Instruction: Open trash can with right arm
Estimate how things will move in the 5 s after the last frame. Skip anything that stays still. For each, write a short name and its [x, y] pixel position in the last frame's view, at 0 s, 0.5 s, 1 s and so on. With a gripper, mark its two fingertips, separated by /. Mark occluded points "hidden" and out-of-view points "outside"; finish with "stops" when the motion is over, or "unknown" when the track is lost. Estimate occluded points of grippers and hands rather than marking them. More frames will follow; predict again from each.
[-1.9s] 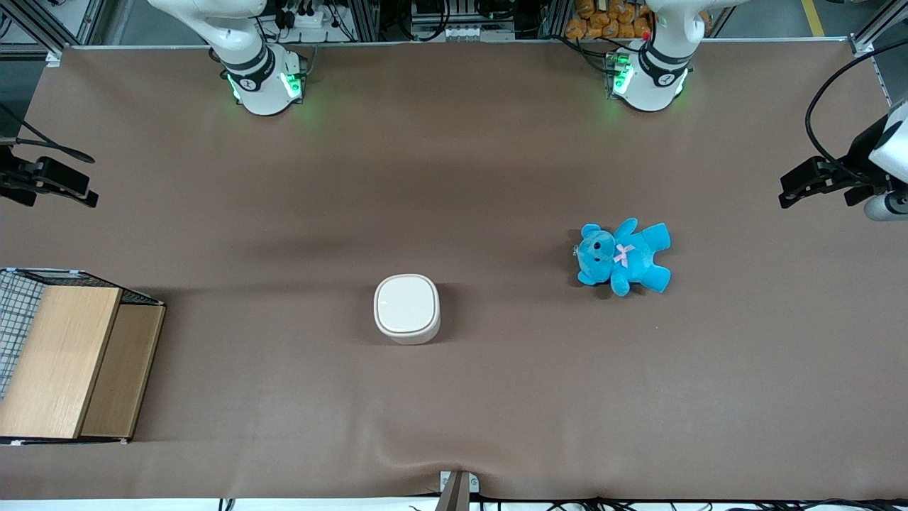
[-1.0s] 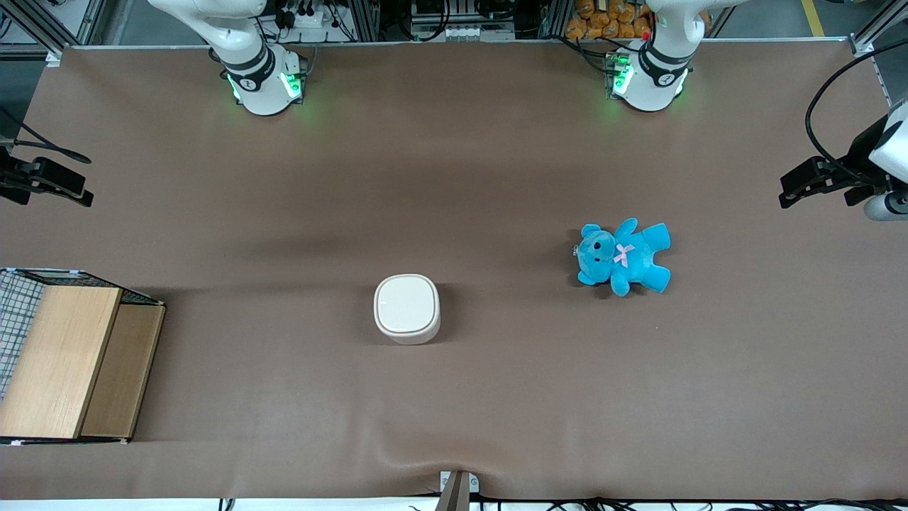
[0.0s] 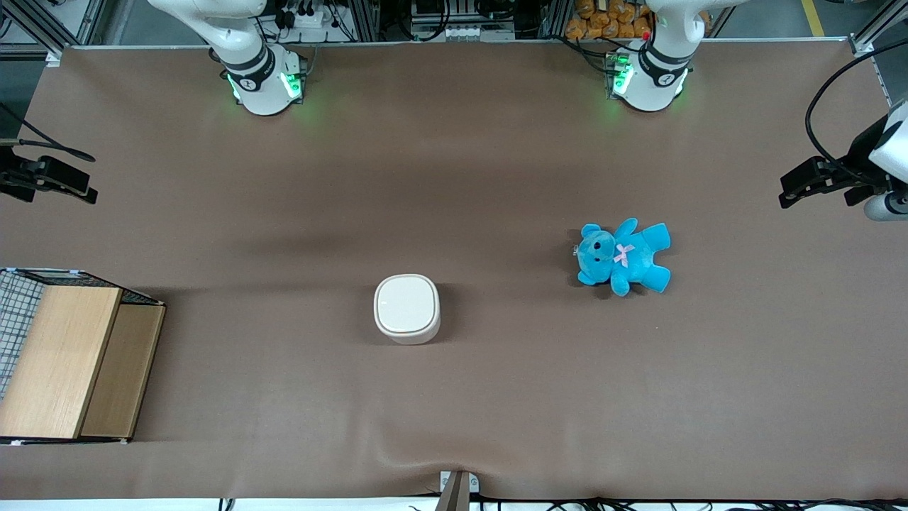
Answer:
gripper: [37, 198]/[95, 199] [80, 207]/[117, 206] [158, 220]/[158, 220] [244, 251]/[245, 251] [360, 276]/[360, 276] [366, 295]/[366, 295] [378, 301]/[378, 301] [381, 308]/[382, 308] stops

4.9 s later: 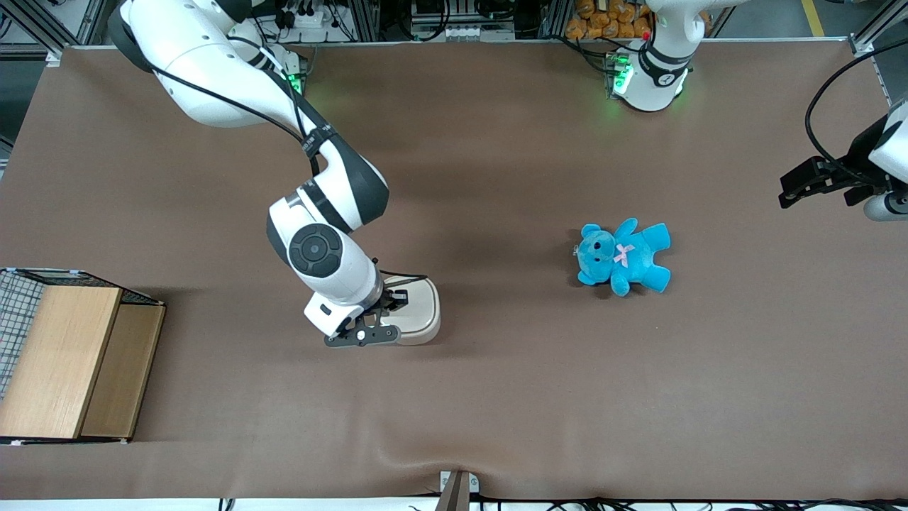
gripper: [386, 311]/[386, 311] [391, 295]/[391, 295] [421, 271]/[422, 271] [378, 280]/[397, 282] [269, 291]/[312, 288] [170, 249]/[224, 250] [107, 191]/[167, 200] [76, 176]/[135, 184] [44, 178]/[102, 185] [34, 179]/[92, 185] [35, 179]/[93, 185]

